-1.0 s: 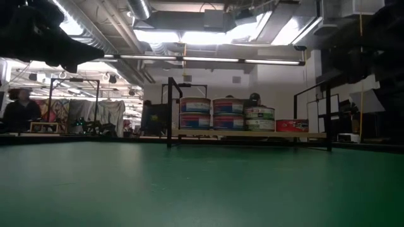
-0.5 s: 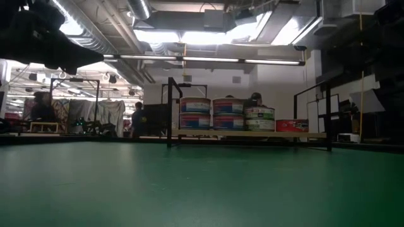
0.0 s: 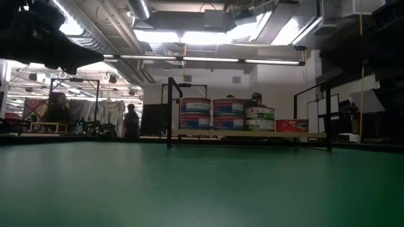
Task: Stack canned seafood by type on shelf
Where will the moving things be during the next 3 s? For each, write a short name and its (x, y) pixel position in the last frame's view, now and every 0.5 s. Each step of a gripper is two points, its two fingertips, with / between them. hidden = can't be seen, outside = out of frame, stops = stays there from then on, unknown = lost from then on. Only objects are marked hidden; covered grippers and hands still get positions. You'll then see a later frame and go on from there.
robot's right gripper: (340, 47)/(321, 57) (323, 60)/(317, 64) (323, 57)/(317, 62) stops

